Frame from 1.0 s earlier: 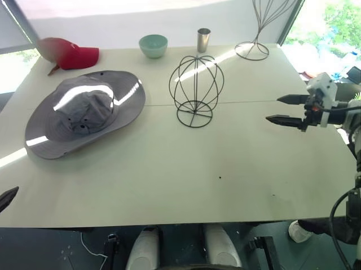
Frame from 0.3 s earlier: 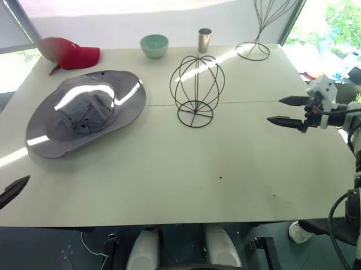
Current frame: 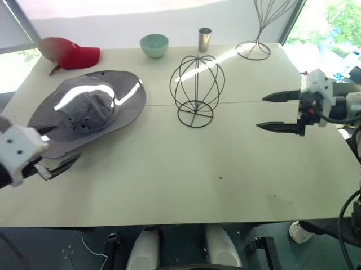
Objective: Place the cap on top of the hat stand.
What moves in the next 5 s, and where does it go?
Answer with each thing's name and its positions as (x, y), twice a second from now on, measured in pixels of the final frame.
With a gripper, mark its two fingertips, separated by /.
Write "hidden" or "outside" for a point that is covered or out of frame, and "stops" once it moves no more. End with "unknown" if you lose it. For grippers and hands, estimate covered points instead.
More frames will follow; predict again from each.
gray wide-brimmed hat: (86, 112) (86, 112) (89, 107) (91, 98) (125, 84) (184, 86) (204, 90) (203, 94) (201, 95) stops
left gripper: (58, 127)/(81, 154) (88, 121)/(107, 141) (101, 118)/(109, 126) (99, 101)/(104, 106) (120, 86)/(122, 89) (165, 93)/(164, 97) (181, 106)/(179, 109) (179, 113)/(177, 116) (177, 113)/(177, 121) (178, 109)/(180, 133) (152, 100)/(157, 129)
right gripper: (261, 100)/(256, 125) (254, 111)/(252, 143) (254, 102)/(253, 138) (258, 91)/(253, 126) (273, 85)/(263, 116) (290, 83)/(276, 112) (300, 91)/(284, 118) (303, 96)/(286, 121) (303, 94)/(285, 121) (301, 93)/(283, 120) (295, 106)/(280, 134)

